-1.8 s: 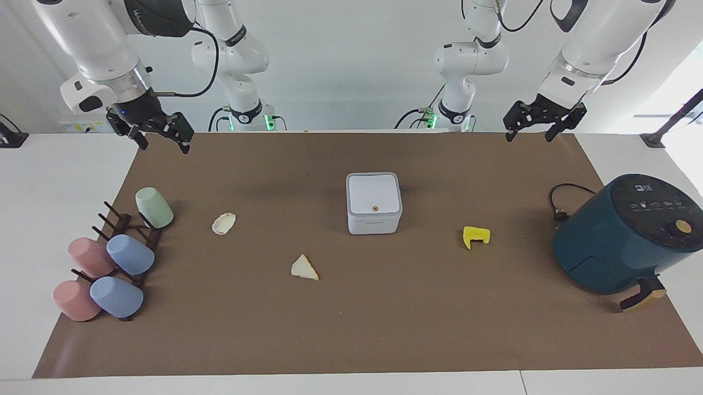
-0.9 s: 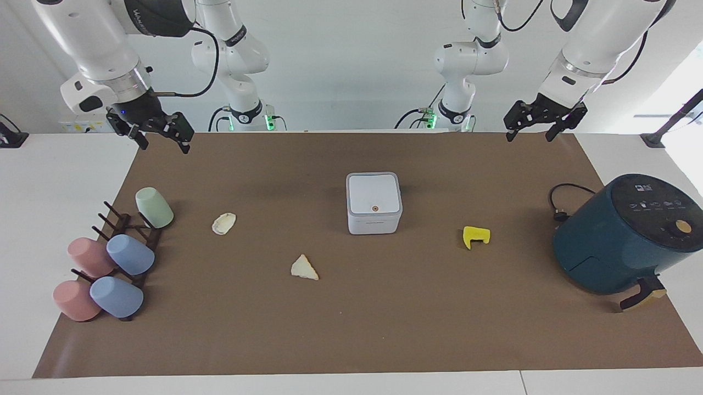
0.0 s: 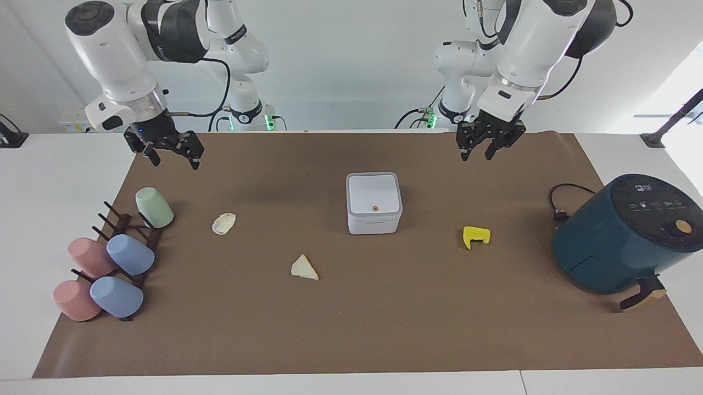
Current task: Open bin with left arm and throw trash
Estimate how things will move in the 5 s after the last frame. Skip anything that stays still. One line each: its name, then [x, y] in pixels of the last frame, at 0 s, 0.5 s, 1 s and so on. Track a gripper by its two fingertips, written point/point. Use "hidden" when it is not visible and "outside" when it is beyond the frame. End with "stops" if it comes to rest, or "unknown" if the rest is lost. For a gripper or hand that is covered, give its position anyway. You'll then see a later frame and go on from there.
oval cream scrap: [224, 224] [224, 224] [224, 224] [224, 223] [223, 222] [220, 224] [210, 201] [209, 184] [211, 172] [220, 171] [270, 173]
robot's left gripper: [455, 167]/[468, 166] [409, 199]/[409, 199] [387, 209]/[387, 209] [380, 209]/[381, 209] [379, 210]/[379, 210] [375, 208]/[376, 209] [375, 208]/[376, 209] [375, 208]/[376, 208] [382, 198]/[382, 199] [392, 177]/[392, 177] [428, 138]/[428, 138]
robot's right gripper: [167, 167]/[202, 170] [186, 189]/[217, 192] [191, 213]/[219, 218] [201, 215]/[226, 220] [217, 219]/[219, 220] [214, 220]/[215, 221] [204, 200]/[205, 200] [204, 172]/[204, 172] [209, 167]/[209, 167] [210, 167]/[210, 167] [258, 169]/[259, 169]

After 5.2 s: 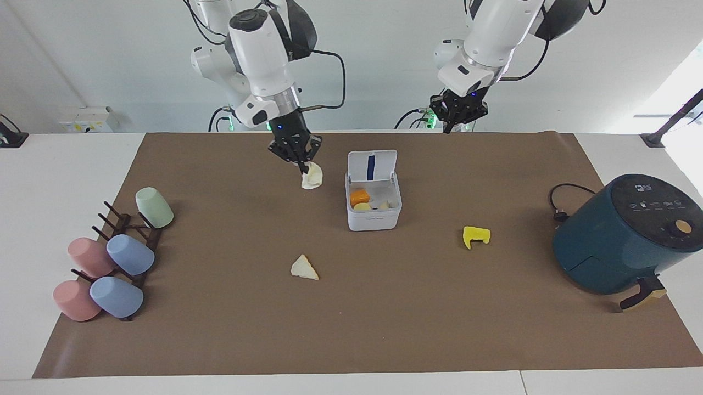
oval cream scrap: [312, 176] [371, 190] [373, 194] [364, 199] stops
robot's left gripper: [446, 131]/[446, 131] [494, 129]/[494, 129] [509, 126]/[531, 129] [510, 123]/[546, 127] [518, 125]/[555, 127] [520, 127]/[558, 129] [518, 131]/[555, 133] [517, 135]/[554, 136] [515, 145]/[552, 146] [478, 204]/[511, 211] [464, 223]/[493, 234]
robot's right gripper: [304, 172]/[304, 172] [367, 187]/[367, 187] [366, 189]/[375, 188] [333, 180]/[366, 178] [247, 201]/[282, 205] [188, 173]/[224, 178] [191, 170]/[227, 175] [234, 216]/[270, 216] [278, 246]/[310, 243] [285, 259]/[315, 256] [291, 264]/[310, 261]

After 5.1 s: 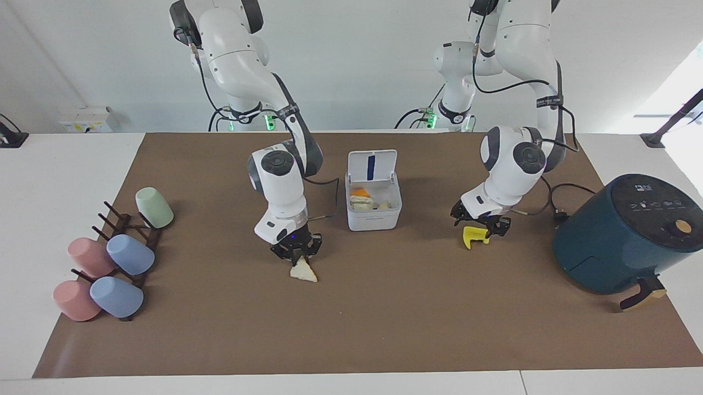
triangular cream scrap: [303, 271] [300, 269] [307, 248] [346, 207] [370, 193] [371, 193] [365, 201] stops
yellow peel piece: [476, 236] [468, 235] [469, 233] [469, 224] [466, 217] [464, 216] [440, 210] [389, 198] [373, 195] [369, 194] [366, 192]
robot's left gripper: [459, 226]/[488, 237] [456, 232]/[472, 239] [464, 235]/[465, 236] [465, 220]/[466, 221] [460, 215]/[461, 215] [458, 214]/[459, 214] [432, 206]/[432, 207] [370, 193]/[371, 193] [371, 192]/[372, 193] [364, 185]/[389, 190] [451, 179]/[484, 179]
robot's right gripper: [294, 265]/[308, 263] [298, 264]/[302, 264] [297, 227]/[301, 227] [347, 198]/[351, 197] [367, 185]/[370, 184] [362, 185]/[378, 181] [337, 194]/[369, 188] [268, 221]/[302, 222] [231, 207]/[266, 210] [198, 175]/[238, 177] [194, 147]/[235, 149]

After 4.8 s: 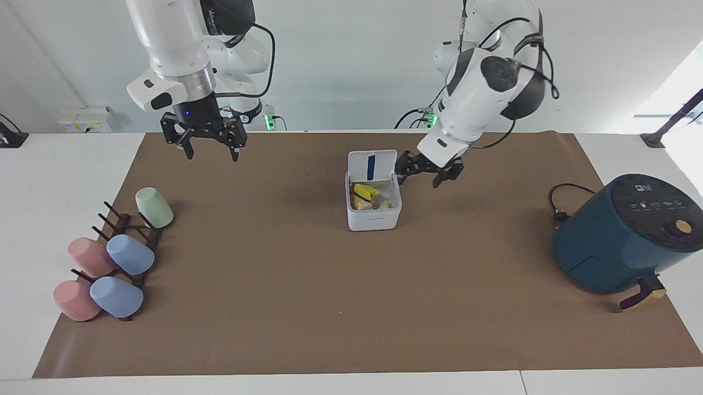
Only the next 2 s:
robot's left gripper: [397, 183]/[429, 187] [494, 166]/[529, 165] [507, 143]/[542, 142] [509, 137]/[546, 137] [506, 133]/[542, 133]
robot's right gripper: [193, 157]/[235, 160] [191, 146]/[232, 148] [182, 146]/[223, 150] [169, 145]/[210, 149] [157, 142]/[197, 146]

